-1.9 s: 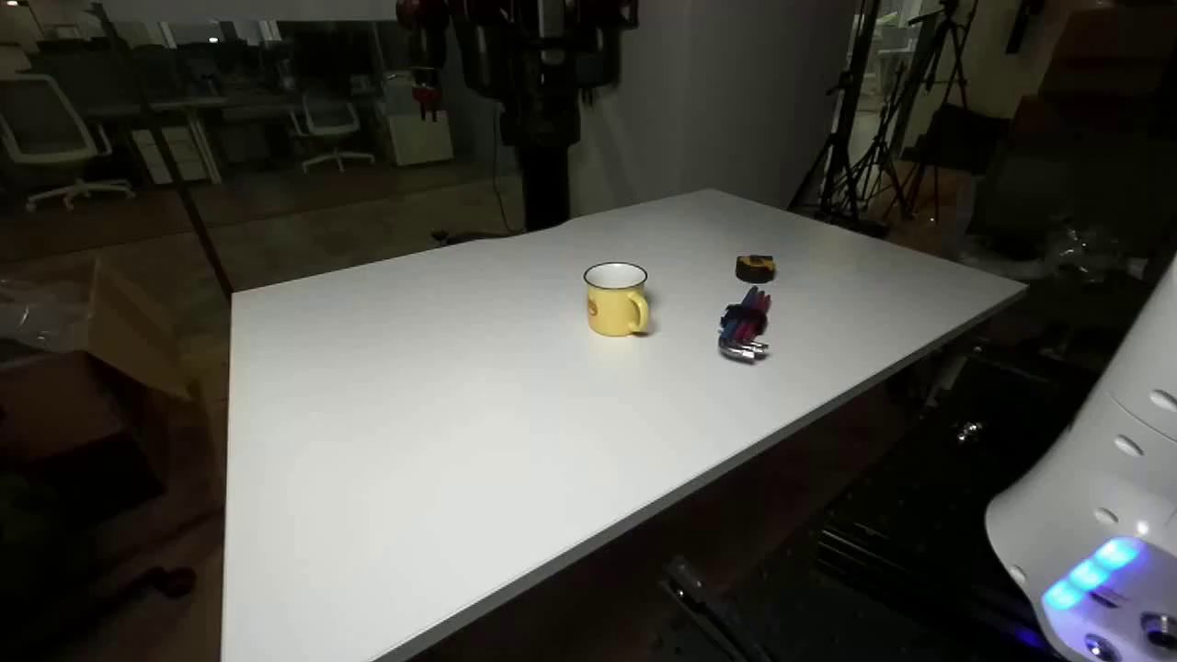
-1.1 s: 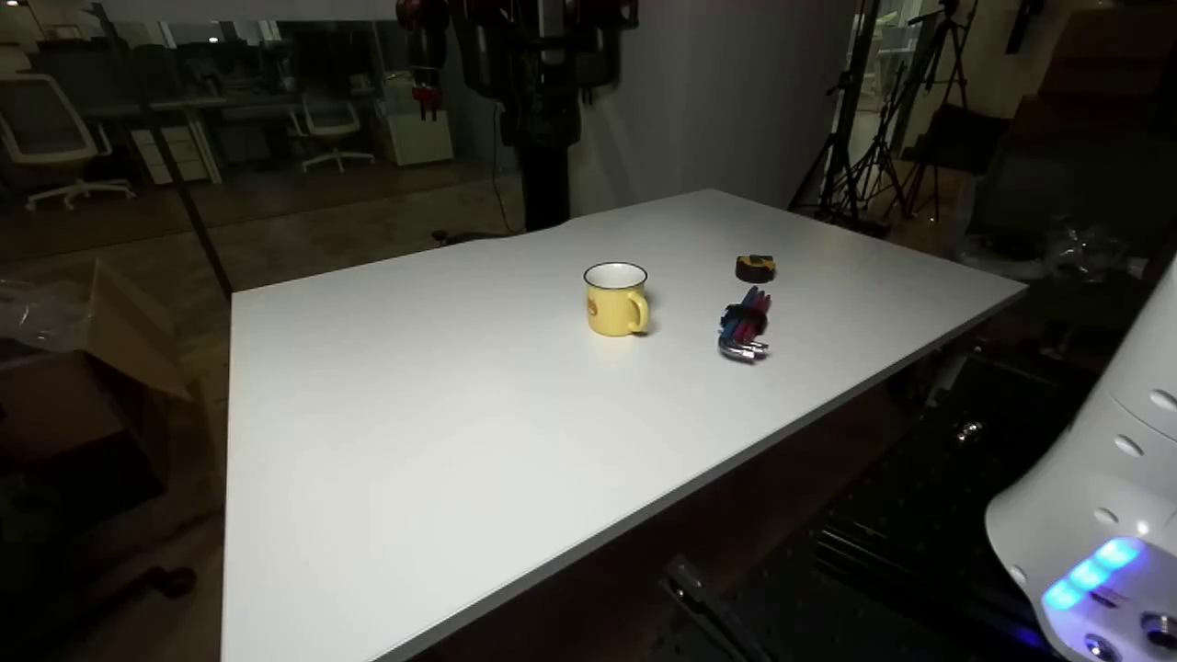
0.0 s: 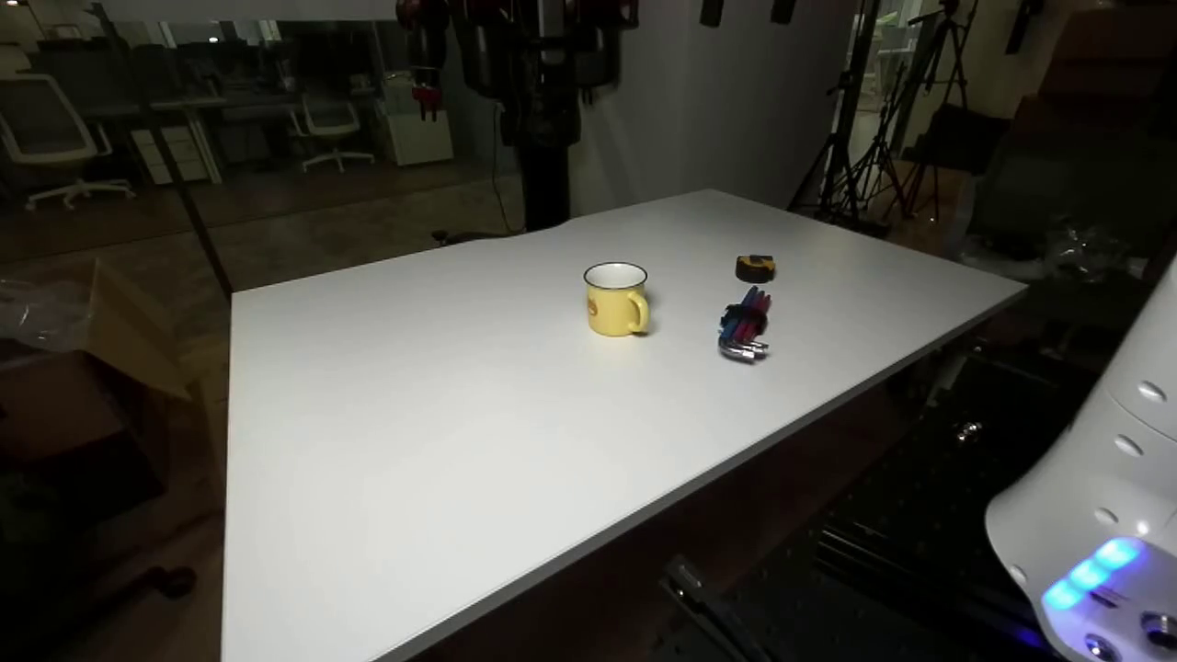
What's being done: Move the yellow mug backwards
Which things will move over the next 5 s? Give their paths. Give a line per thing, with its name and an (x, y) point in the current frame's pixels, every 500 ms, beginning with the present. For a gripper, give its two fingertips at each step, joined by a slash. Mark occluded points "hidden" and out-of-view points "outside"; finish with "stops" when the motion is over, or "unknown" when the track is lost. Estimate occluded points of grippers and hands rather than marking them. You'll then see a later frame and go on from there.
gripper: (776, 19)/(711, 22) (765, 40)/(701, 44) (754, 117)/(696, 124) (739, 134)/(684, 142) (693, 177)/(646, 192) (692, 179)/(646, 196) (659, 215)/(626, 240) (654, 228)/(625, 254) (658, 230)/(630, 256) (660, 237)/(630, 260) (658, 248)/(630, 268)

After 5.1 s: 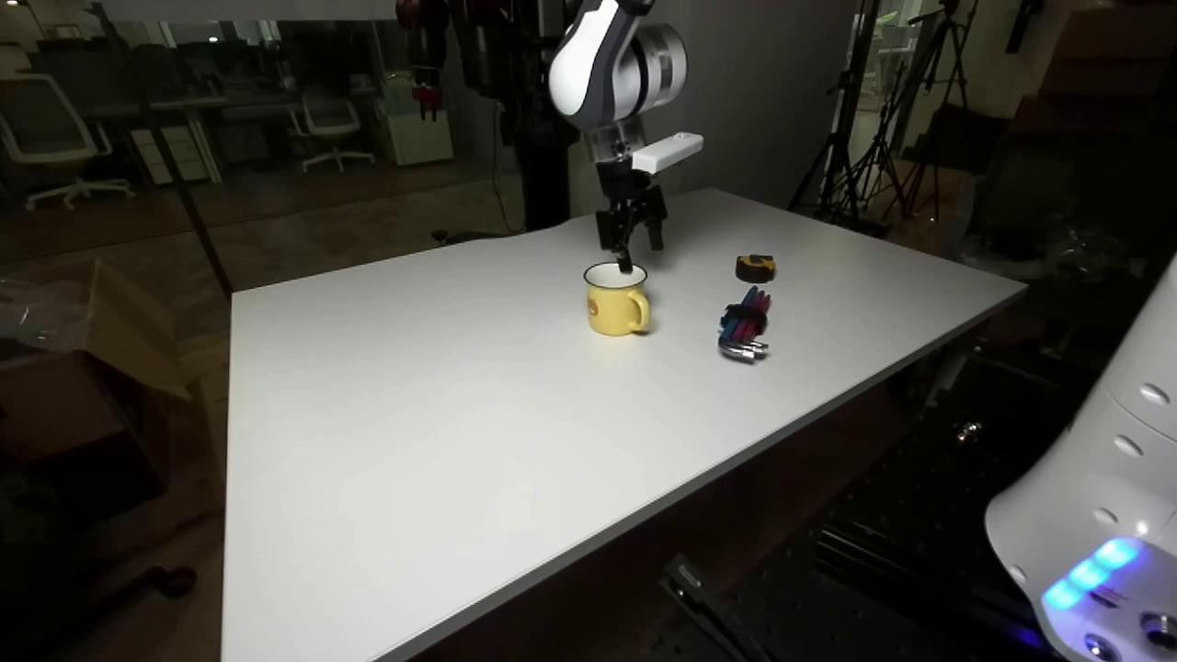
yellow mug: (616, 300) (612, 297) (604, 293) (594, 291) (594, 280) (595, 271) (597, 265) stops
gripper: (656, 249)/(628, 269) (634, 253)/(606, 274) (618, 266)/(603, 278) (610, 273)/(607, 275) (611, 266)/(608, 268) (616, 242)/(612, 244) (622, 238)/(617, 239) (622, 244)/(617, 245) (629, 241)/(614, 243) (638, 230)/(603, 236) (624, 214)/(584, 220)

